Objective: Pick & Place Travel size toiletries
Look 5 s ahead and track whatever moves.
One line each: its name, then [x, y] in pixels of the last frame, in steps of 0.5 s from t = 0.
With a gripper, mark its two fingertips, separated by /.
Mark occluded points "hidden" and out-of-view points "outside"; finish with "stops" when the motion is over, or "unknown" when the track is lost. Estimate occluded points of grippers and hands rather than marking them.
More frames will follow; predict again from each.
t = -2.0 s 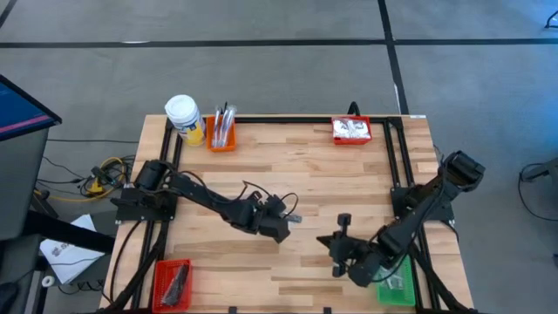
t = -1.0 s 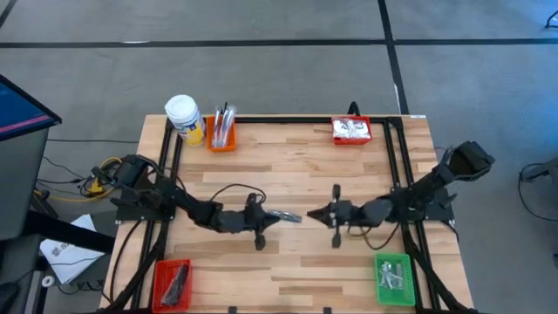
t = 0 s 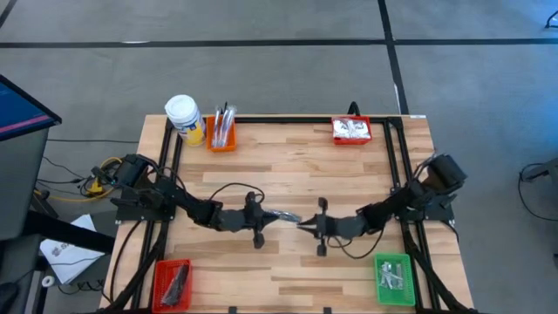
robot's left gripper: [279, 218]/[279, 218] [277, 217]/[277, 217] [278, 216]/[278, 216] [280, 214]/[280, 215] [279, 211]/[279, 211] [274, 216]/[274, 216] [275, 209]/[275, 209] stops
robot's right gripper: [297, 226]/[297, 224] [294, 234]/[294, 223] [294, 225]/[297, 211] [303, 214]/[306, 200] [296, 217]/[298, 203] [289, 222]/[291, 208] stops

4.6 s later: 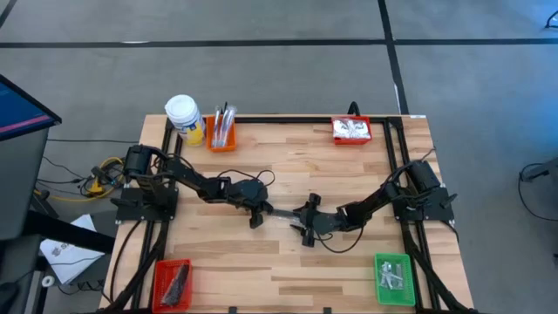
robot's right gripper: [291, 225]/[293, 211] [291, 222]/[294, 209] [292, 217]/[293, 212] [291, 218]/[293, 212] [291, 219]/[292, 214] [291, 223]/[294, 209] [291, 223]/[294, 209] [291, 220]/[295, 206] [291, 219]/[295, 204] [291, 215]/[295, 201] [290, 213]/[294, 199]

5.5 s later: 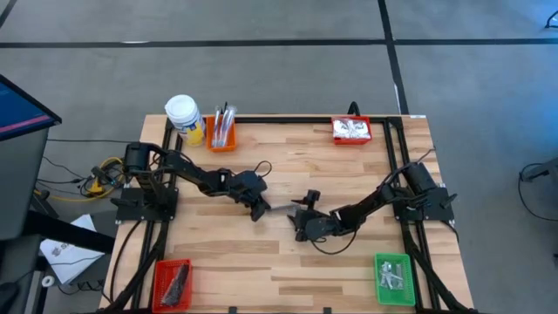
robot's left gripper: [267, 208]/[267, 208] [266, 207]/[266, 207] [268, 208]/[268, 208] [269, 209]/[269, 209] [269, 209]/[269, 209] [271, 196]/[271, 196] [279, 200]/[280, 206] [283, 204]/[284, 219] [282, 203]/[284, 214] [281, 206]/[282, 208] [282, 215]/[282, 215]
robot's right gripper: [289, 212]/[293, 199] [289, 214]/[292, 200] [289, 210]/[292, 200] [290, 208]/[291, 207] [287, 211]/[287, 211] [290, 211]/[290, 211] [289, 210]/[289, 210] [289, 210]/[289, 210] [289, 209]/[289, 209] [289, 207]/[289, 207] [288, 230]/[288, 221]

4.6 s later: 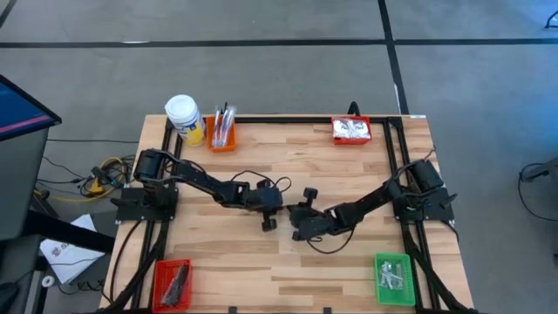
robot's left gripper: [282, 208]/[282, 208] [280, 217]/[280, 217] [252, 224]/[252, 224] [225, 249]/[225, 249] [183, 266]/[183, 266] [171, 284]/[171, 284] [168, 293]/[168, 293] [171, 291]/[171, 291] [172, 290]/[172, 290] [173, 289]/[173, 290] [166, 284]/[172, 286]
robot's right gripper: [288, 207]/[288, 207] [289, 234]/[290, 224] [286, 248]/[286, 235] [305, 224]/[306, 210] [305, 215]/[307, 200] [301, 210]/[302, 195] stops

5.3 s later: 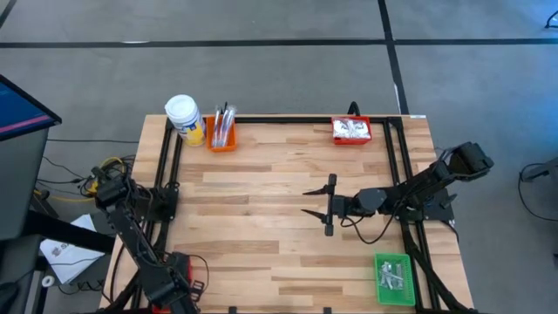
robot's left gripper: [165, 285]/[175, 288] [167, 292]/[176, 294] [178, 288]/[184, 290] [214, 263]/[215, 263] [238, 242]/[238, 242] [240, 237]/[241, 237] [242, 235]/[242, 236] stops
robot's right gripper: [301, 209]/[302, 194] [301, 209]/[302, 194] [301, 209]/[302, 194] [300, 204]/[301, 190] [302, 179]/[307, 167] [320, 170]/[323, 159] [333, 166]/[336, 156] [334, 167]/[338, 157] [340, 165]/[344, 155] [348, 169]/[351, 159] [350, 179]/[352, 167]

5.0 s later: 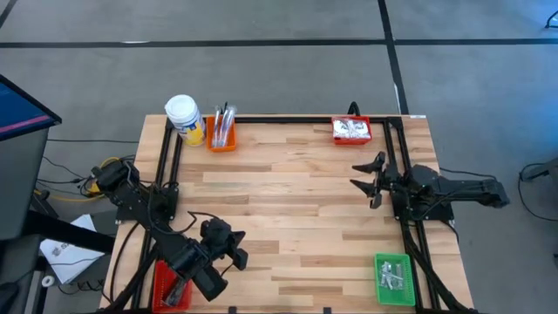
robot's left gripper: [245, 232]/[245, 232] [257, 223]/[257, 224] [290, 217]/[290, 218] [322, 224]/[322, 224] [310, 217]/[310, 218] [261, 199]/[261, 199] [237, 196]/[237, 196] [232, 187]/[232, 188] [224, 178]/[224, 178] [217, 175]/[217, 175] [222, 182]/[222, 182]

